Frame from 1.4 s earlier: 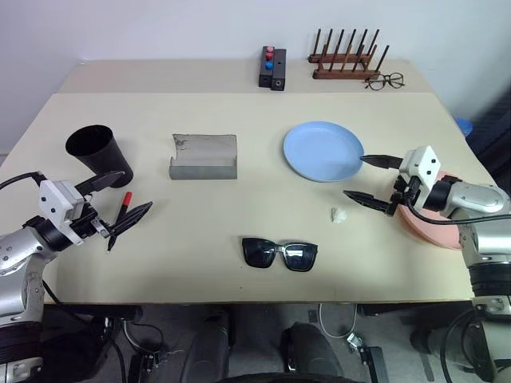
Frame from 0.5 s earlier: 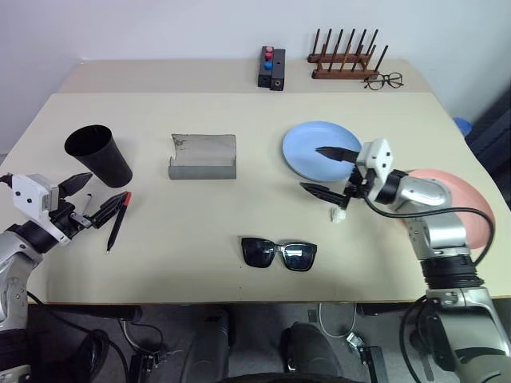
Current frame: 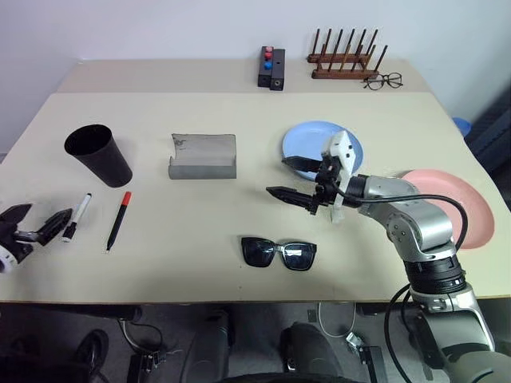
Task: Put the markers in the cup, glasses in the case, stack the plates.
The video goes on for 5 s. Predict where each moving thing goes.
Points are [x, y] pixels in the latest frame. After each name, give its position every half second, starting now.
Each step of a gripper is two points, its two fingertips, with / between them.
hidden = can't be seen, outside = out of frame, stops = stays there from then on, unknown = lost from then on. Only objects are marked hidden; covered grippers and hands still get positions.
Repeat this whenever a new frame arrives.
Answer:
white marker with black cap: [77, 217] [75, 218] [72, 219] [66, 215] [53, 203] hidden [40, 105] [51, 112] hidden hidden hidden
black marker with red cap: [119, 221] [117, 222] [114, 222] [112, 223] [110, 224] [109, 225] [109, 225] [109, 225] [109, 225] [109, 225] [114, 221]
grey glasses case: [204, 157] [202, 157] [200, 157] [198, 157] [194, 158] [193, 158] [193, 158] [193, 158] [193, 158] [193, 158] [199, 156]
pink plate: [446, 208] [443, 207] [441, 206] [439, 204] [436, 203] [434, 201] [433, 201] [433, 201] [433, 201] [433, 201] [439, 204]
crumpled white paper ball: [339, 215] hidden hidden hidden hidden hidden [329, 211] [329, 211] [329, 211] [329, 211] hidden
left gripper: [33, 203]/[73, 209] [50, 208]/[82, 211] [67, 213]/[92, 214] [69, 212]/[85, 211] [55, 202]/[64, 202] [25, 154]/[28, 156] [19, 107]/[23, 108] [47, 109]/[61, 111] [46, 114]/[87, 120] [91, 155]/[128, 156] [109, 201]/[135, 199]
right gripper: [281, 160]/[266, 188] [277, 163]/[262, 192] [273, 165]/[257, 195] [272, 165]/[256, 196] [272, 165]/[257, 197] [272, 153]/[257, 188] [274, 141]/[257, 177] [275, 140]/[258, 176] [276, 141]/[259, 177] [281, 146]/[266, 182] [283, 163]/[274, 201]

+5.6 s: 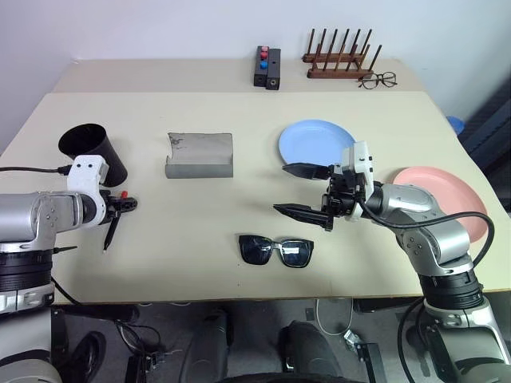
black marker with red cap: [116, 220] [139, 227] [69, 108] [25, 77] [49, 111] [53, 120] hidden [102, 158] stops
left gripper: [118, 206]/[137, 203] [146, 211]/[152, 210] [62, 87]/[70, 87] [10, 55]/[19, 54] [38, 92]/[46, 91] [43, 103]/[51, 102] [109, 109]/[131, 124] [160, 126]/[186, 147] [184, 147]/[202, 165] [206, 167]/[214, 177] [216, 172]/[220, 176]
right gripper: [282, 168]/[272, 206] [282, 166]/[272, 204] [281, 161]/[270, 197] [286, 140]/[271, 176] [286, 140]/[270, 176] [286, 141]/[270, 177] [286, 142]/[270, 178] [284, 145]/[269, 180] [288, 146]/[272, 180] stops

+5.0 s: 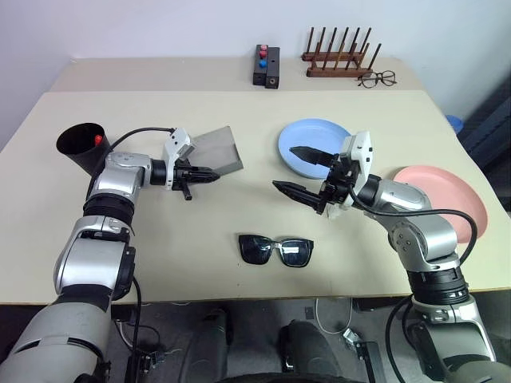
black marker with red cap: [104, 157] [104, 157] [104, 157] [106, 156] [108, 156] [111, 155] [111, 155] [112, 154] [115, 153] hidden [109, 155]
grey glasses case: [206, 157] [192, 208] [191, 216] stops
black sunglasses: [275, 251] [275, 251] [275, 251] [277, 251] [278, 251] [279, 251] [280, 247] [285, 236] [294, 219] [219, 196] [196, 203]
left gripper: [216, 172]/[220, 176] [190, 224]/[195, 233] [193, 237]/[197, 245] [216, 202]/[216, 231] [247, 214]/[246, 245] [277, 227]/[275, 260] [285, 237]/[282, 252] [289, 229]/[287, 237] [295, 210]/[293, 215] [224, 191]/[223, 197] [202, 199]/[200, 205]
right gripper: [289, 149]/[272, 182] [287, 150]/[271, 183] [287, 150]/[271, 183] [297, 158]/[283, 191] [314, 172]/[300, 208] [331, 187]/[318, 224] [336, 188]/[322, 224] [336, 185]/[321, 221] [335, 183]/[319, 218] [331, 183]/[316, 217] [326, 180]/[313, 216]

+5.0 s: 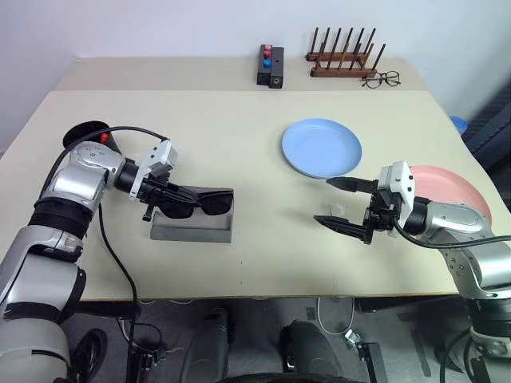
grey glasses case: [193, 214] [193, 218] [192, 217] [192, 219] [188, 229] [188, 235] [188, 232] [187, 232] [186, 232] [187, 232] [192, 230]
black sunglasses: [196, 203] [195, 216] [189, 217] [193, 223] [189, 234] [190, 234] [190, 235] [190, 235] [188, 235] [190, 235] [194, 233]
left gripper: [202, 199]/[200, 205] [201, 212]/[200, 218] [196, 215]/[194, 220] [200, 221]/[198, 227] [196, 234]/[190, 245] [197, 224]/[189, 253] [198, 220]/[187, 252] [201, 203]/[197, 218] [205, 178]/[205, 184] [201, 196]/[200, 200] [205, 200]/[206, 204]

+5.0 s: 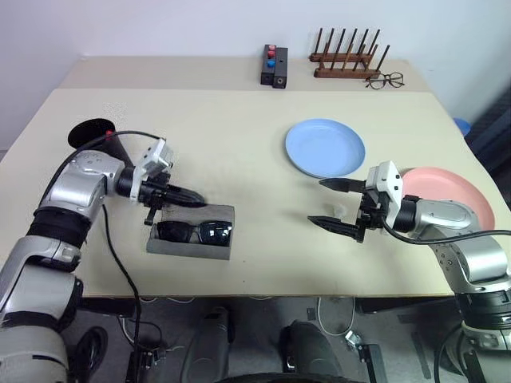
black marker with red cap: [113, 152] [109, 155] [109, 155] [107, 156] [107, 156] [107, 156] [107, 156] [107, 156] [107, 156] [107, 156] [103, 157]
grey glasses case: [192, 230] [188, 231] [188, 238] [184, 243] stops
pink plate: [446, 206] [442, 203] [442, 203] [442, 203] [442, 203] [442, 203] [442, 203] [441, 188] [343, 124] [319, 145] [318, 144]
left gripper: [205, 200]/[206, 204] [204, 198]/[204, 202] [202, 218]/[200, 222] [207, 239]/[205, 243] [218, 156]/[221, 177] [224, 145]/[229, 178] [228, 156]/[232, 190] [228, 158]/[233, 191] [211, 140]/[229, 168] [212, 148]/[232, 176] [223, 165]/[235, 195]
right gripper: [319, 182]/[307, 217] [319, 182]/[307, 216] [319, 181]/[307, 216] [320, 180]/[307, 215] [340, 165]/[321, 194] [380, 171]/[356, 194] [409, 195]/[385, 214] [412, 191]/[406, 196] [327, 139]/[322, 143] [321, 146]/[301, 170] [347, 179]/[328, 200]

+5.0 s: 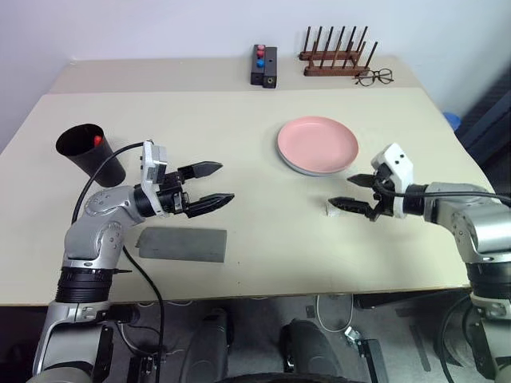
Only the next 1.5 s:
crumpled white paper ball: [333, 209] [337, 208] [331, 152] [305, 127]
left gripper: [223, 165]/[235, 195] [226, 184]/[233, 215] [223, 164]/[238, 194] [214, 165]/[233, 192]
right gripper: [347, 179]/[328, 200] [332, 202]/[323, 213] [329, 150]/[324, 156] [345, 122]/[318, 139]

